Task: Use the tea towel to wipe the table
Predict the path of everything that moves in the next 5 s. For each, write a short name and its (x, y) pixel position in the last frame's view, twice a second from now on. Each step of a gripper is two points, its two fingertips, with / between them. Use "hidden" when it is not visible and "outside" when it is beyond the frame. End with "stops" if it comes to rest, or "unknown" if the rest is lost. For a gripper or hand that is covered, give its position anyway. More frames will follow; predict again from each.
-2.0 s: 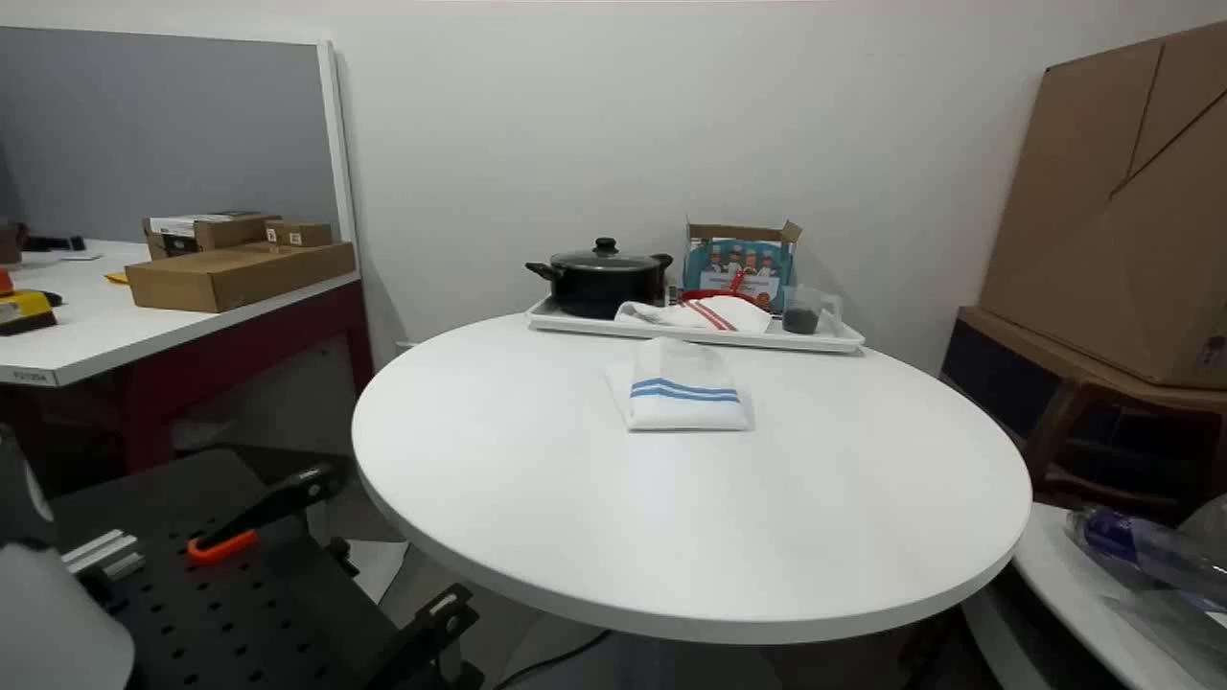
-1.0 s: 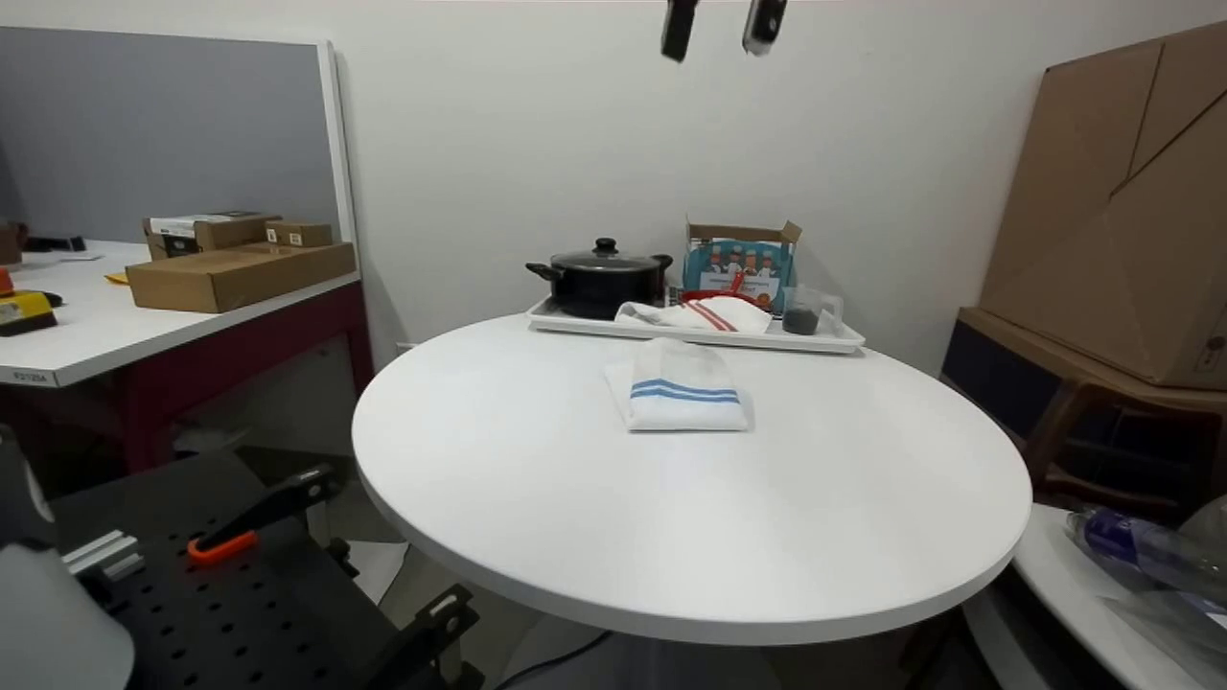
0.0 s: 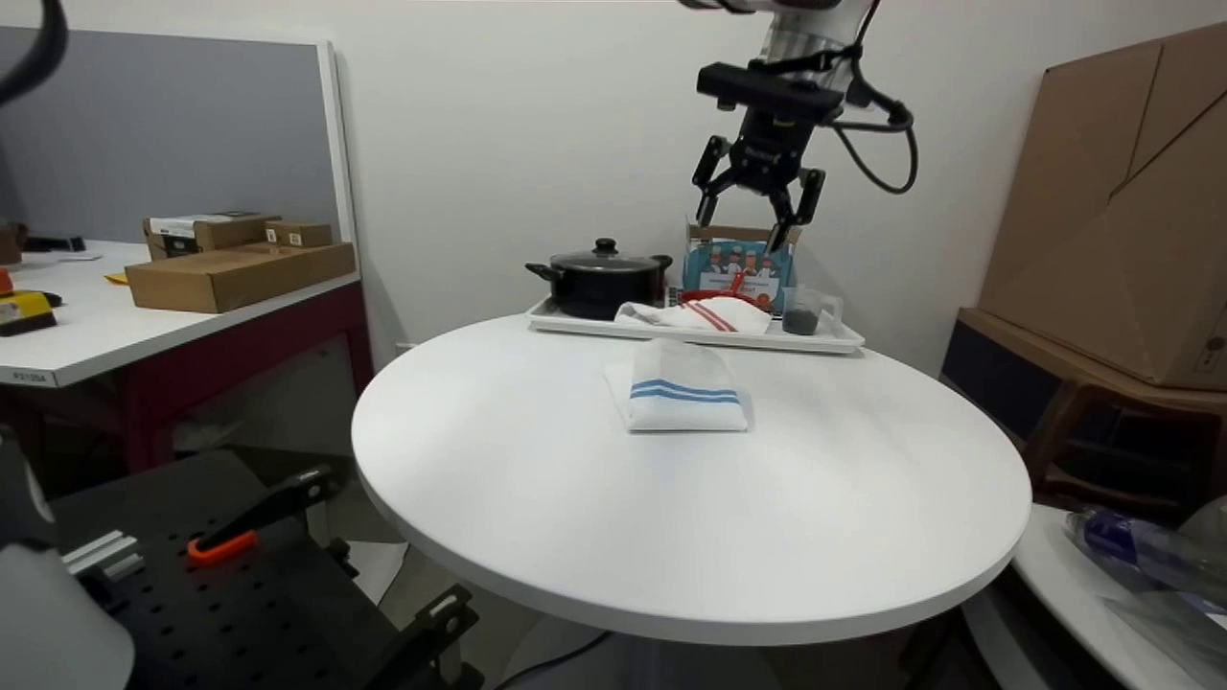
gripper: (768, 254)/(707, 229) (698, 276)/(638, 255) (685, 321)/(627, 302) (718, 366)/(663, 341) (737, 402)/(690, 369) (738, 331)/(696, 300) (704, 320)/(663, 288) (676, 354)/(630, 325) (723, 374)/(671, 351) (724, 380)/(672, 357) (717, 421)/(666, 398)

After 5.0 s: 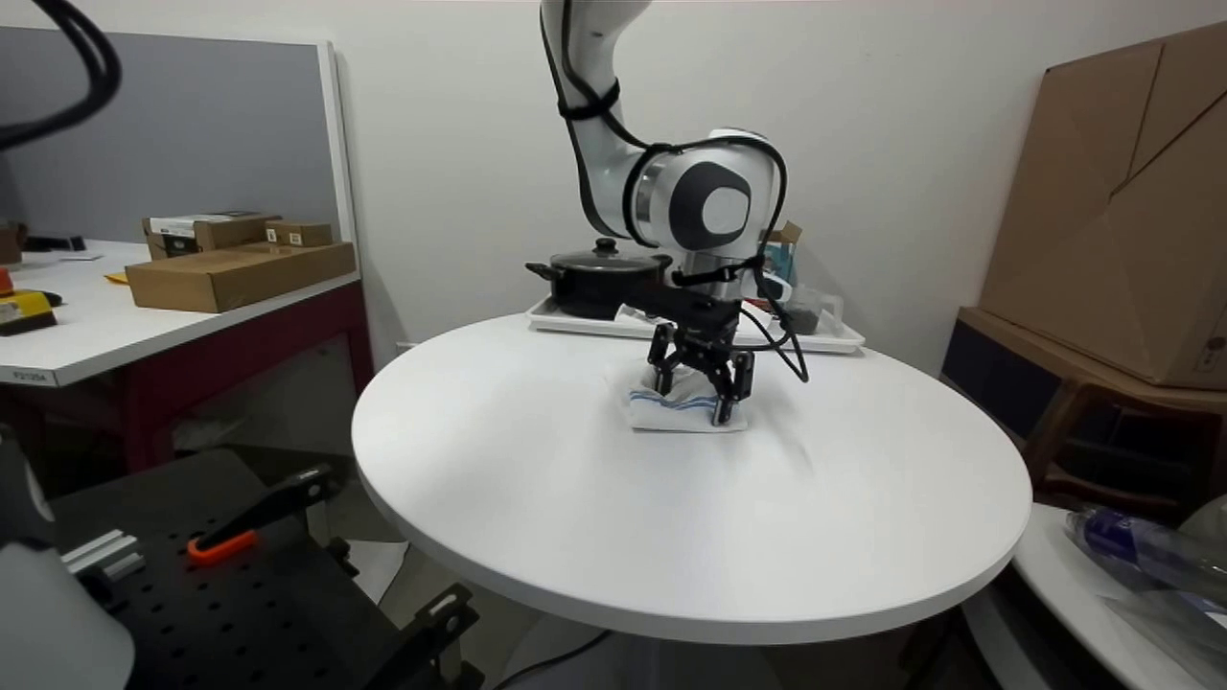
white tea towel with blue stripes: (679, 395) (664, 387) (652, 383) (634, 386) (558, 400) (481, 410) (535, 438) (636, 486) (762, 549) (711, 543) (534, 482)
gripper: (717, 421)/(666, 398) (705, 406)/(678, 395) (682, 401)/(672, 397) (665, 404)/(655, 401) (597, 416)/(585, 413) (518, 418)/(505, 417) (513, 426)/(499, 425) (685, 488)/(669, 486) (869, 582)/(845, 575) (764, 555)/(744, 550) (563, 484)/(547, 481)

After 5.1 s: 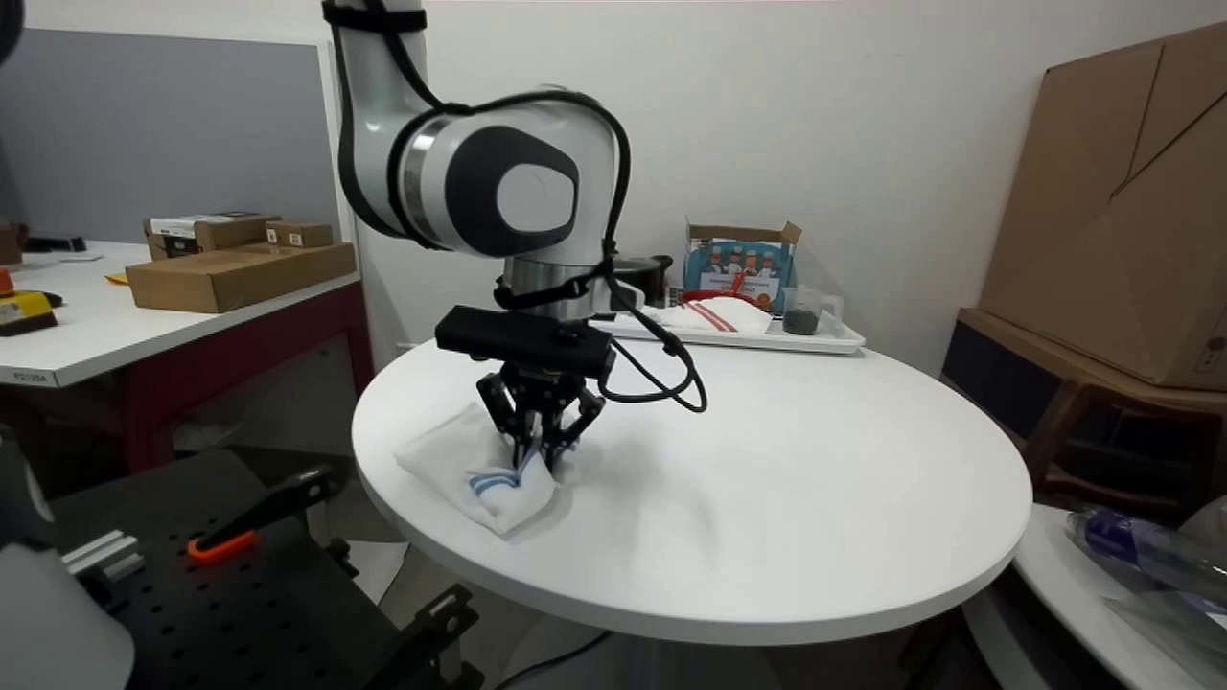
white tea towel with blue stripes: (487, 466) (555, 441) (607, 414) (590, 403) (563, 394) (537, 386) (488, 374) (455, 366) (464, 375) (530, 410) (572, 436)
gripper: (544, 473)/(529, 469) (602, 452)/(588, 449) (647, 428)/(634, 425) (684, 415)/(672, 412) (677, 412)/(664, 410) (586, 392)/(574, 391) (536, 374)/(525, 375) (494, 363)/(483, 364) (502, 369)/(490, 370) (579, 410)/(566, 411) (640, 443)/(626, 443)

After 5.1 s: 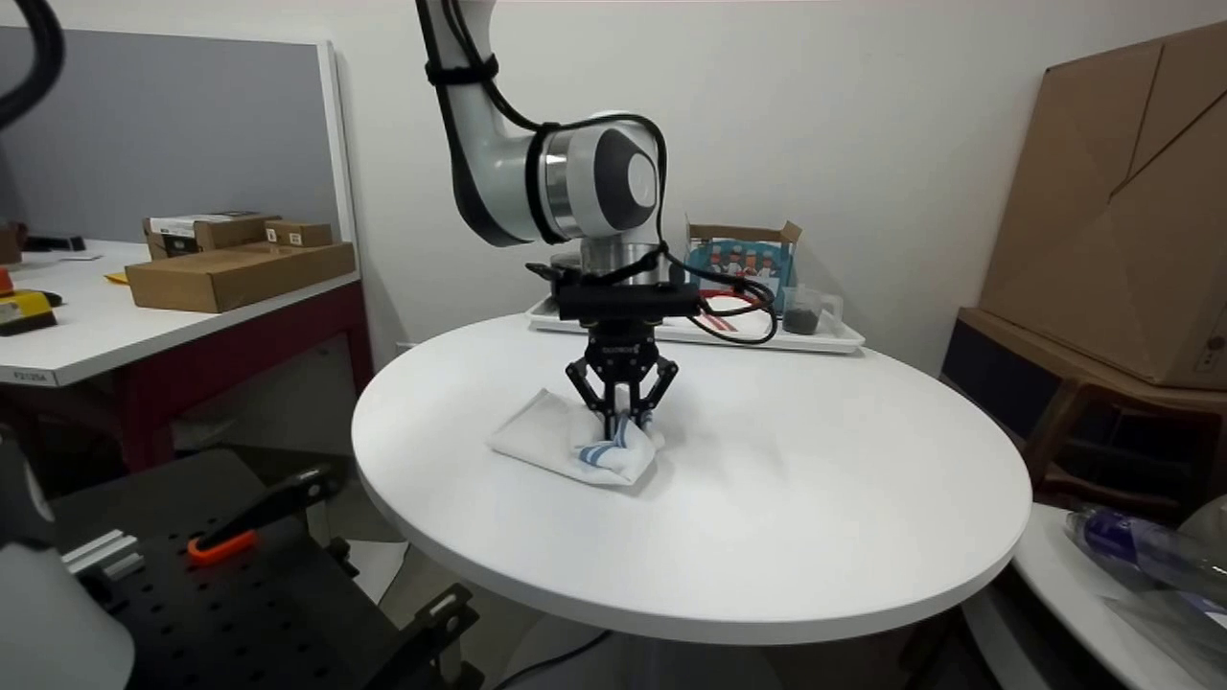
white tea towel with blue stripes: (577, 439) (530, 405) (497, 370) (583, 359) (679, 369) (761, 412) (733, 433) (599, 406) (588, 384) (660, 392) (731, 422)
gripper: (633, 442)/(619, 443) (544, 406)/(531, 407) (540, 366)/(528, 368) (613, 331)/(603, 333) (712, 371)/(701, 373) (832, 424)/(818, 425) (790, 449)/(774, 449) (635, 411)/(622, 411) (609, 382)/(598, 382) (722, 392)/(710, 392) (786, 432)/(772, 433)

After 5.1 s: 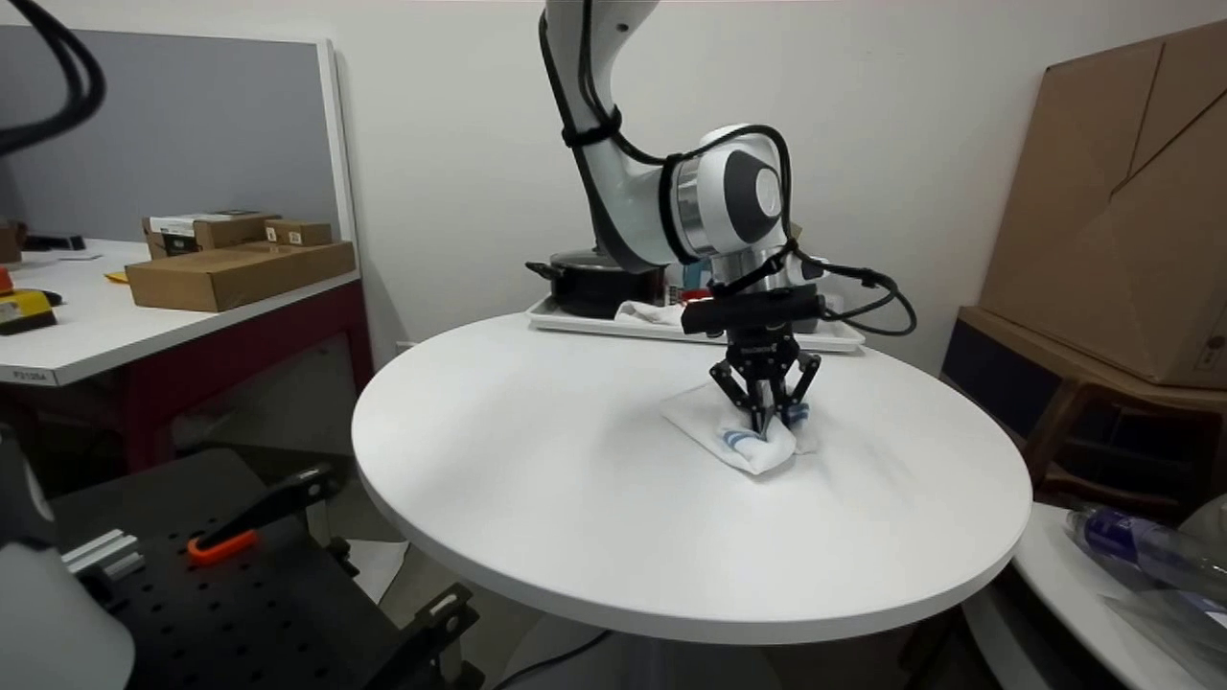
white tea towel with blue stripes: (740, 426) (647, 408) (555, 390) (511, 380) (481, 378) (513, 403) (608, 444) (696, 452) (627, 410) (515, 378) (467, 375)
gripper: (781, 436)/(766, 436) (678, 431)/(664, 430) (589, 393)/(577, 394) (560, 381)/(549, 382) (523, 376)/(511, 378) (553, 402)/(540, 403) (651, 449)/(636, 450) (773, 459)/(756, 459) (672, 412)/(659, 413) (562, 377)/(550, 378) (475, 362)/(464, 363)

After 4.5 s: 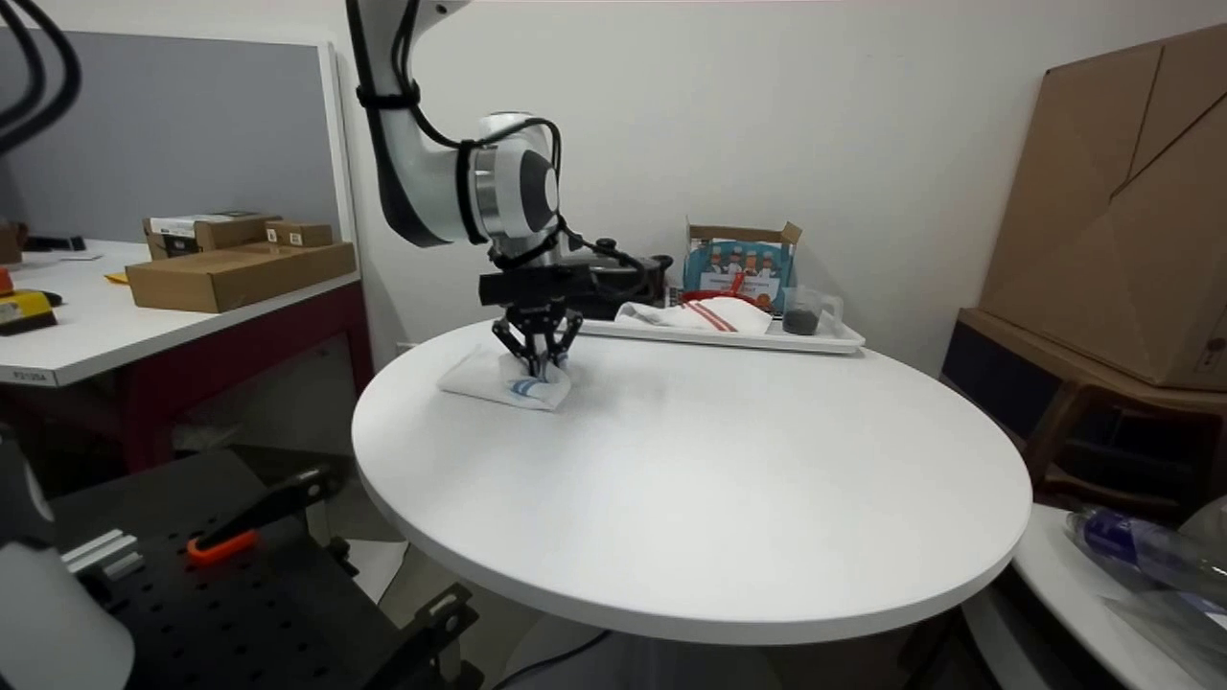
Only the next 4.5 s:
white tea towel with blue stripes: (508, 376) (464, 375) (458, 383) (536, 410) (521, 399) (506, 388) (501, 381) (518, 385) stops
gripper: (554, 375)/(543, 376) (472, 363)/(460, 364) (496, 376)/(484, 378) (614, 424)/(600, 426) (644, 454)/(628, 456) (534, 408)/(520, 408) (553, 359)/(532, 359) (556, 360)/(523, 361) (580, 336)/(520, 336) (582, 293)/(523, 292)

